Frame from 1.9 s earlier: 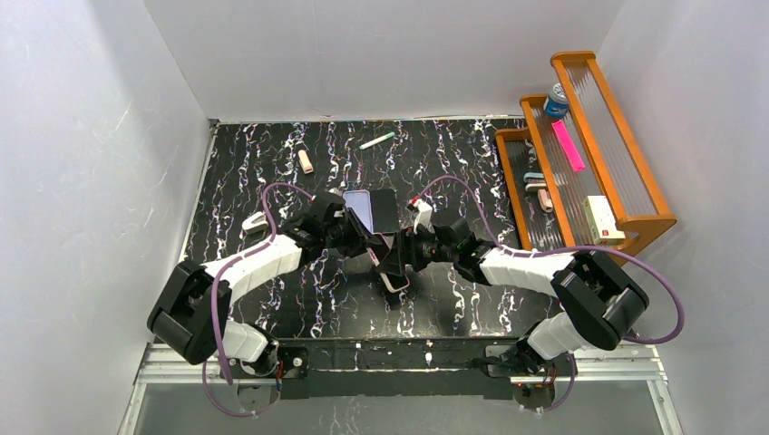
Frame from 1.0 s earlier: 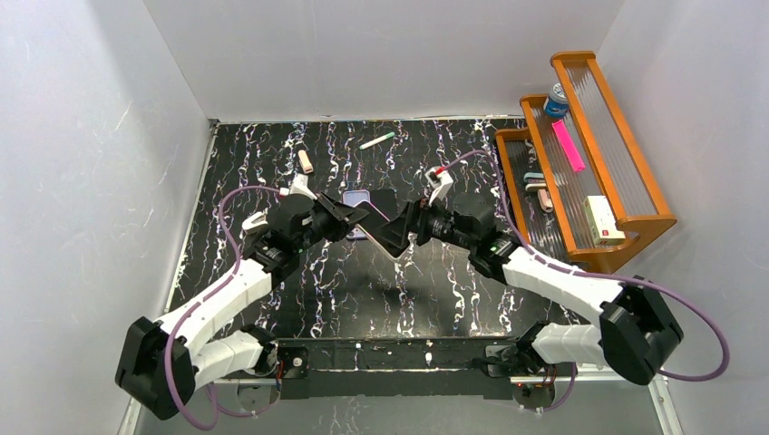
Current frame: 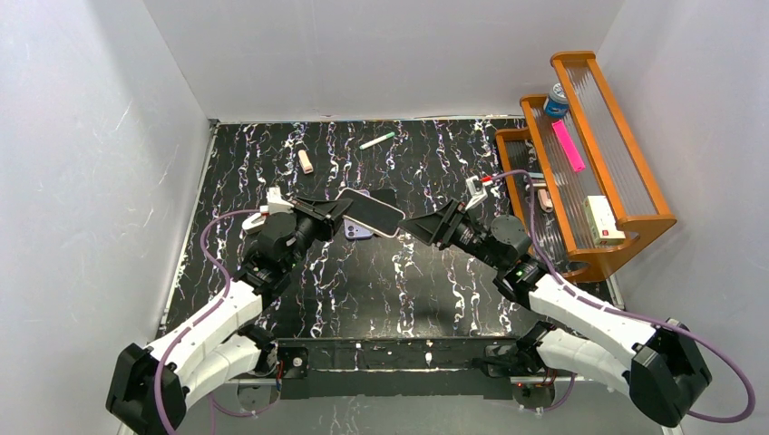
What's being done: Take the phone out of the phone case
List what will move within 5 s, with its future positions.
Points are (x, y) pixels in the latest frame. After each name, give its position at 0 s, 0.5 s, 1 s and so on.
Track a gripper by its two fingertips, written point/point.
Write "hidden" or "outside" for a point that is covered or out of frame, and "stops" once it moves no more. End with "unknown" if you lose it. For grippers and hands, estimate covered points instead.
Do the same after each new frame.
black smartphone: (370, 213) (369, 207) (368, 201) (365, 191) (370, 192) (376, 196) (376, 195) (372, 188) (372, 192) (370, 197) (371, 205)
pale pink phone case: (370, 213) (369, 207) (368, 201) (365, 191) (370, 192) (376, 196) (376, 195) (372, 188) (372, 192) (370, 197) (371, 205)
robot's left gripper: (348, 202)/(349, 200) (347, 197)/(348, 195) (347, 193)/(347, 191) (345, 181)/(345, 179) (350, 183)/(350, 181) (356, 185)/(357, 183) (356, 184)/(357, 181) (352, 179)/(351, 176) (352, 178)/(352, 176) (357, 172)/(358, 172) (366, 183)/(368, 183)
robot's right gripper: (399, 221)/(407, 223) (391, 228)/(397, 229) (386, 223)/(388, 223) (383, 212)/(383, 212) (379, 223)/(379, 223) (391, 232)/(394, 222) (390, 219)/(392, 213) (388, 215)/(388, 215) (388, 212)/(389, 210) (407, 232)/(414, 213) (399, 240)/(398, 222)

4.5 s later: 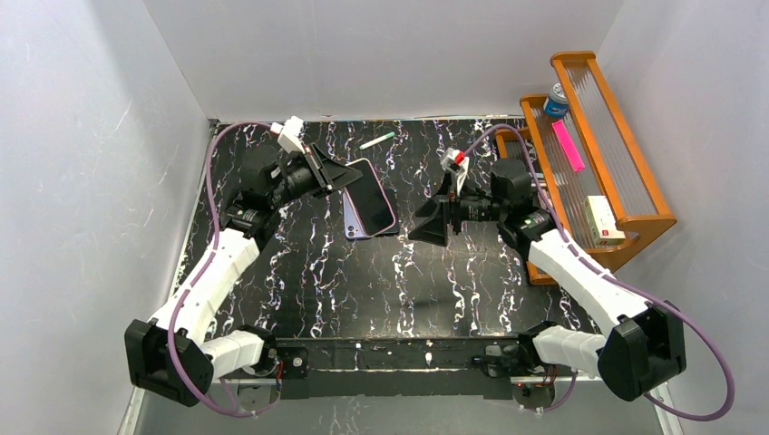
robot's left gripper: (358, 173)/(360, 173) (367, 183)/(368, 184) (372, 182)/(373, 183) (373, 181)/(374, 182) (376, 182)/(377, 183) (378, 179)/(379, 180) (379, 176)/(380, 176) (379, 171)/(380, 171) (372, 169)/(373, 168) (357, 170)/(358, 168) (353, 164)/(354, 162)
robot's right gripper: (407, 234)/(414, 213) (397, 241)/(395, 222) (385, 250)/(382, 233) (385, 246)/(383, 241) (383, 247)/(382, 245) (382, 243)/(382, 241) (378, 239)/(378, 237) (377, 232)/(378, 227) (391, 225)/(409, 209) (395, 222)/(408, 219) (388, 214)/(394, 218)

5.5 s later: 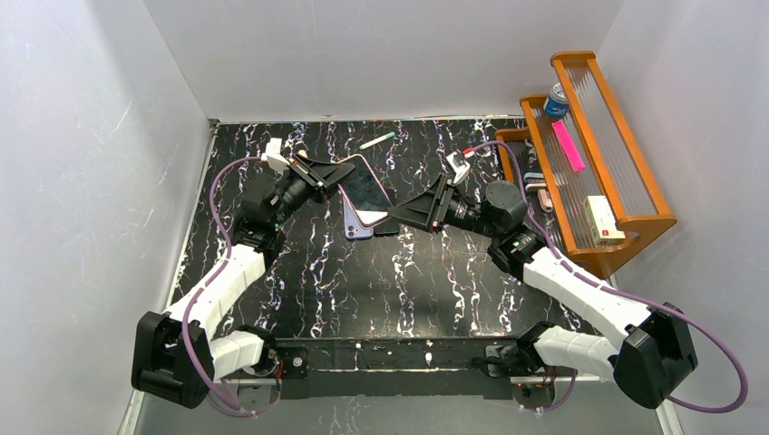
black smartphone: (364, 190) (368, 191) (370, 192) (373, 192) (379, 192) (387, 191) (390, 184) (392, 174) (394, 165) (394, 164) (393, 172)
pale pink phone case: (364, 190) (368, 191) (370, 192) (373, 192) (379, 192) (387, 191) (390, 184) (392, 174) (394, 165) (394, 164) (393, 172)
robot's left gripper: (353, 167)/(353, 166) (355, 167)/(355, 165) (358, 168)/(359, 167) (362, 168)/(363, 167) (371, 169)/(372, 167) (381, 168)/(381, 167) (376, 183)/(386, 178) (365, 196)/(378, 192) (374, 202)/(387, 199) (388, 196)/(394, 194) (386, 199)/(387, 198)
robot's right gripper: (388, 210)/(392, 215) (391, 212)/(394, 217) (394, 216)/(397, 221) (394, 214)/(397, 219) (394, 209)/(396, 213) (393, 203)/(393, 204) (399, 186)/(399, 187) (398, 182)/(399, 182) (398, 177)/(398, 178) (397, 177)/(397, 177) (398, 186)/(399, 186)

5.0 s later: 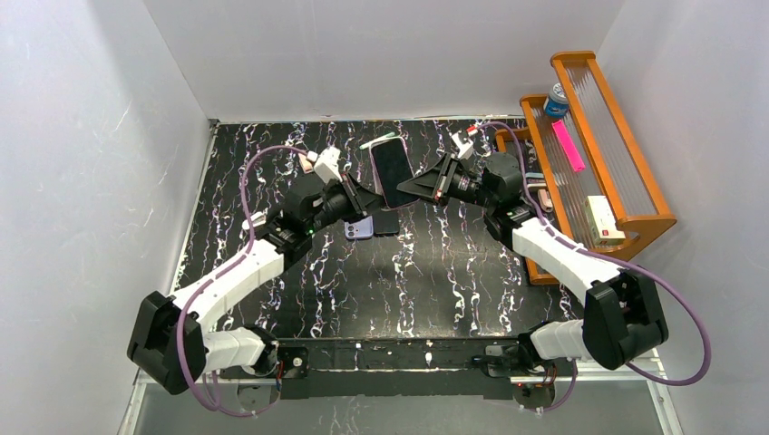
black smartphone: (393, 173) (401, 183) (411, 197) (412, 207) stops
pale pink phone case: (393, 173) (335, 189) (328, 221) (329, 217) stops
robot's left gripper: (383, 198)/(385, 198) (324, 211)/(326, 210) (313, 237)/(316, 237) (316, 233)/(318, 232) (317, 232)/(320, 231) (312, 229)/(325, 227) (303, 228)/(325, 226) (314, 223)/(338, 218) (304, 214)/(334, 208) (258, 197)/(296, 191) (219, 240)/(258, 224)
robot's right gripper: (398, 186)/(399, 187) (404, 194)/(404, 194) (414, 206)/(414, 206) (413, 213)/(414, 214) (409, 213)/(414, 217) (406, 208)/(422, 216) (411, 204)/(431, 210) (402, 201)/(422, 204) (410, 204)/(435, 208) (465, 176)/(500, 176) (514, 211)/(553, 213)

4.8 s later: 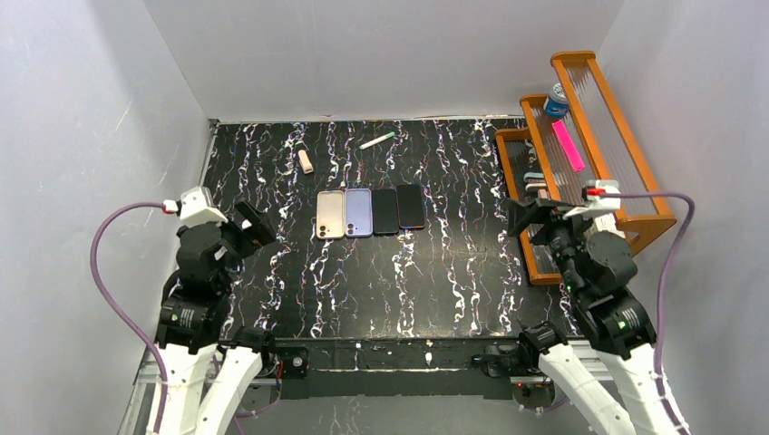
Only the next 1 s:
robot's left gripper: (225, 228)/(265, 215) (212, 251)/(251, 233) (216, 254)/(254, 236)
robot's right gripper: (508, 198)/(546, 199) (520, 226)/(559, 227) (522, 232)/(560, 233)

